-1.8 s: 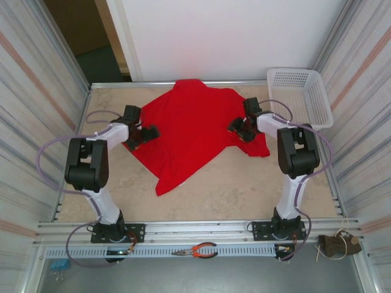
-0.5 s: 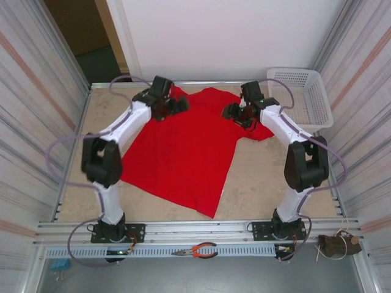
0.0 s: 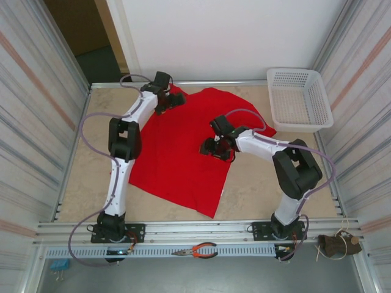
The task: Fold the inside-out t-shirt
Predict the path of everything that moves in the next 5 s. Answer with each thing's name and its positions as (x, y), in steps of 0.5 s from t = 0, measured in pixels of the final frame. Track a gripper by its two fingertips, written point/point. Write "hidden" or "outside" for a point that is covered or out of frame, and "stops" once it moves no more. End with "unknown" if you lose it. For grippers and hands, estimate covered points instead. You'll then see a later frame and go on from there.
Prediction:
red t-shirt: (189, 143) (193, 142) (203, 142) stops
robot's left gripper: (165, 110)/(182, 103) (156, 115)/(172, 106) (154, 126)/(168, 114) (151, 113)/(171, 107) (152, 167)/(173, 166) (150, 166)/(172, 164) (150, 166)/(171, 164) (154, 171)/(175, 173) (174, 183)/(188, 192) (163, 179)/(177, 182) (166, 183)/(176, 184)
robot's right gripper: (203, 153)/(214, 156) (213, 152)/(224, 156) (233, 142)/(243, 147) (227, 144)/(238, 149) (211, 191)/(222, 197) (208, 194)/(217, 200) (210, 194)/(212, 196) (209, 190)/(209, 190) (212, 184)/(213, 185) (230, 184)/(242, 189) (250, 190)/(260, 196)

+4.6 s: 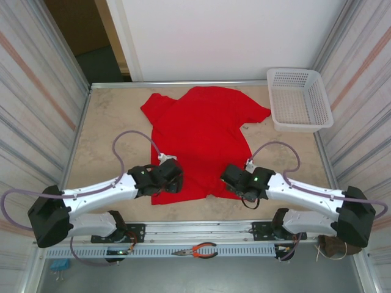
robot's left gripper: (165, 179)/(179, 182) (165, 184)/(174, 184) (159, 186)/(163, 186) (150, 180)/(156, 179) (168, 176)/(180, 179) (158, 175)/(170, 175) (155, 176)/(169, 177) (179, 184)/(192, 193) (209, 195)/(216, 204) (210, 198)/(212, 200) (212, 191)/(212, 191)
robot's right gripper: (233, 185)/(245, 191) (251, 190)/(260, 196) (251, 193)/(251, 193) (253, 185)/(260, 190) (231, 185)/(238, 188) (213, 191)/(217, 191) (213, 190)/(217, 190) (239, 185)/(250, 188) (247, 178)/(260, 188) (245, 178)/(257, 188) (238, 178)/(249, 189)

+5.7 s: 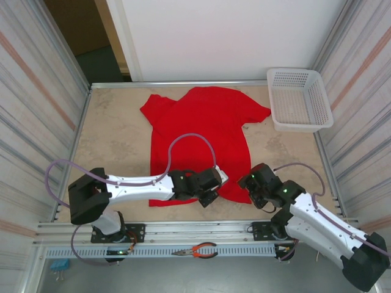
robot's left gripper: (213, 192)/(213, 192) (213, 192)/(213, 192) (210, 193)/(210, 193) (209, 194)/(212, 198) (206, 197)/(211, 205) (205, 199)/(210, 206) (211, 199)/(217, 208) (216, 204)/(216, 204) (218, 197)/(218, 197) (220, 189)/(220, 189) (217, 179)/(217, 179)
robot's right gripper: (241, 184)/(250, 197) (245, 191)/(251, 198) (256, 186)/(256, 186) (257, 189)/(257, 189) (258, 189)/(258, 189) (258, 189)/(258, 189) (258, 189)/(258, 189) (258, 189)/(258, 189) (257, 189)/(258, 191) (244, 175)/(251, 189) (220, 172)/(228, 189)

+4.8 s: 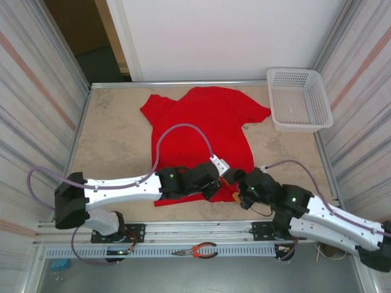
robot's left gripper: (218, 181)/(218, 181) (215, 180)/(215, 180) (216, 181)/(216, 181) (203, 177)/(214, 190) (200, 174)/(213, 188) (211, 159)/(211, 159) (208, 164)/(209, 164) (213, 158)/(213, 158) (213, 159)/(213, 159) (217, 151)/(218, 151) (219, 152)/(219, 152)
robot's right gripper: (224, 177)/(233, 193) (222, 162)/(226, 180) (217, 164)/(220, 175) (221, 167)/(221, 167) (221, 168)/(221, 168) (223, 167)/(225, 171) (208, 175)/(208, 175) (201, 173)/(201, 173) (210, 164)/(210, 164) (192, 159)/(192, 159) (200, 160)/(200, 160)

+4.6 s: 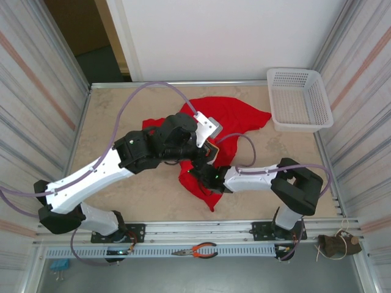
red t-shirt: (206, 142) (208, 141) (210, 140) (211, 140) (211, 143) (210, 149) (210, 152) (216, 154) (216, 151) (224, 149) (227, 150)
robot's left gripper: (217, 151)/(218, 151) (219, 152)/(219, 152) (239, 157)/(239, 158) (254, 151)/(254, 151) (270, 154)/(270, 154) (282, 155)/(282, 155) (284, 160)/(284, 161) (286, 160)/(286, 160) (301, 141)/(301, 141) (307, 141)/(307, 141) (309, 148)/(309, 148)
robot's right gripper: (194, 159)/(194, 159) (199, 160)/(199, 160) (213, 145)/(213, 145) (203, 139)/(203, 139) (210, 142)/(211, 143) (198, 130)/(206, 137) (196, 123)/(206, 133) (199, 136)/(209, 145) (189, 126)/(197, 136) (203, 122)/(203, 122) (208, 115)/(213, 123)

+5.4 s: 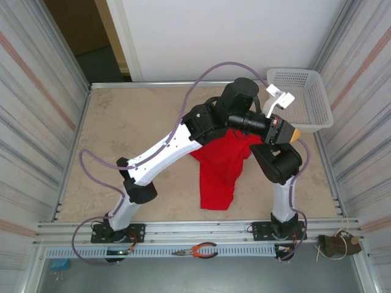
red t-shirt: (225, 150) (215, 143) (217, 149) (215, 148) (216, 149) (215, 147) (213, 146) (208, 146) (204, 143) (203, 140) (201, 138)
robot's left gripper: (299, 136)/(299, 137) (306, 138)/(306, 139) (301, 140)/(301, 140) (301, 142)/(301, 142) (280, 126)/(280, 126) (255, 104)/(255, 104) (248, 98)/(248, 98) (256, 86)/(257, 86) (275, 101)/(275, 101) (293, 118)/(293, 118) (295, 120)/(295, 120)
robot's right gripper: (193, 128)/(200, 137) (196, 108)/(200, 117) (185, 124)/(192, 135) (197, 130)/(198, 133) (202, 134)/(202, 134) (209, 131)/(209, 131) (198, 131)/(204, 136) (179, 142)/(186, 145) (169, 130)/(175, 134) (177, 114)/(182, 122) (175, 107)/(180, 117)

